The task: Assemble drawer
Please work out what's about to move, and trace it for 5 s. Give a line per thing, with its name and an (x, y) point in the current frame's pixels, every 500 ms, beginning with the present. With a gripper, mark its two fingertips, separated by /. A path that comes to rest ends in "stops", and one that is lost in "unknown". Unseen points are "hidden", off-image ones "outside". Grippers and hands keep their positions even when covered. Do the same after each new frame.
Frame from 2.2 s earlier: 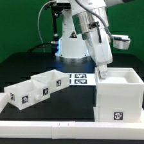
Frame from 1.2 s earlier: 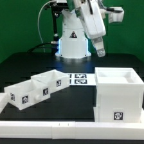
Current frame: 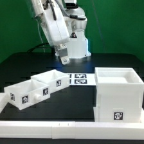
white drawer tray with knob: (27, 94) (27, 94) (27, 94) (27, 94) (27, 94) (27, 94) (27, 94) (27, 94) (28, 92) (38, 88) (46, 86)
gripper: (62, 62)/(65, 63) (46, 68)/(43, 70) (41, 72)/(36, 76) (25, 78)/(12, 83) (16, 84)/outside (22, 90)/(6, 98) (27, 95)/(11, 103) (24, 97)/(16, 102) (22, 99)/(20, 100) (36, 94)/(36, 95) (53, 90)/(52, 90)

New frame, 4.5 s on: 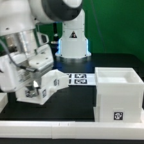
white drawer tray with knob: (38, 88) (46, 86) (53, 84) (54, 85) (44, 86) (32, 88) (25, 89) (29, 89) (35, 90) (50, 96) (53, 97)
gripper: (36, 94)/(36, 95) (53, 90)/(52, 90) (54, 89)/(53, 90) (59, 89)/(58, 89) (46, 90)/(47, 90) (48, 89)/(49, 90) (42, 85)/(43, 85) (55, 85)/(57, 84) (44, 83)/(45, 83) (48, 89)/(48, 88) (47, 90)/(47, 90)

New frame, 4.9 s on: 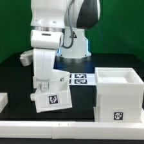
white drawer tray with knob: (53, 97) (56, 99) (59, 101) (57, 105) (55, 104) (60, 101) (68, 103) (76, 105) (83, 107) (87, 111) (88, 111)
gripper: (44, 89)/(44, 89) (56, 94)/(56, 94) (55, 95)/(56, 95) (52, 94)/(52, 94) (49, 92)/(49, 91) (52, 91)/(52, 90) (58, 90)/(58, 90) (69, 93)/(69, 92) (74, 97)/(74, 96) (79, 101)/(79, 101) (78, 101)/(78, 101)

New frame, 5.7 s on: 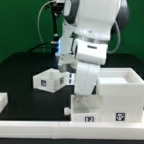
white drawer tray with knob: (88, 111) (88, 111) (88, 111) (95, 111) (102, 111) (107, 111) (109, 111) (111, 111) stops
gripper: (78, 100)/(78, 94) (62, 96)/(64, 85) (50, 106)/(52, 94) (69, 109)/(70, 97) (82, 106)/(84, 95) (80, 105)/(84, 94) (81, 110)/(84, 98) (90, 107)/(95, 96) (75, 105)/(82, 95) (69, 104)/(77, 93) (62, 91)/(70, 82)

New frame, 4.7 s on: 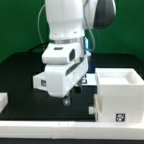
white drawer tray with knob: (51, 80) (51, 80) (51, 80) (51, 80) (51, 80) (51, 80) (51, 80) (51, 80) (49, 81) (47, 82) (54, 79)
gripper: (68, 104)/(77, 94) (60, 76)/(69, 70) (60, 79)/(70, 72) (57, 70)/(67, 65) (54, 69)/(63, 64) (51, 70)/(61, 65) (49, 72)/(59, 67) (50, 82)/(60, 76) (50, 83)/(59, 78) (54, 80)/(55, 80) (61, 75)/(61, 74)

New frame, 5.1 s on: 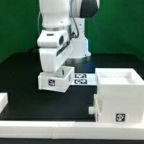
white drawer tray with knob: (112, 111) (112, 111) (112, 111) (112, 111) (112, 111) (112, 110) (112, 110) (112, 109) (112, 108) (112, 109) (112, 110)
white drawer tray with knob: (56, 79) (56, 79) (61, 81) (68, 85) (75, 88) (79, 91) (82, 94) (85, 96) (85, 94) (85, 95) (88, 95)
gripper: (60, 75)/(61, 75) (59, 75)/(59, 75) (62, 76)/(62, 75) (70, 82)/(70, 82) (72, 84)/(72, 84) (79, 86)/(79, 86) (82, 90)/(82, 90) (86, 90)/(86, 90) (86, 90)/(86, 90) (87, 90)/(87, 89) (90, 90)/(90, 88)

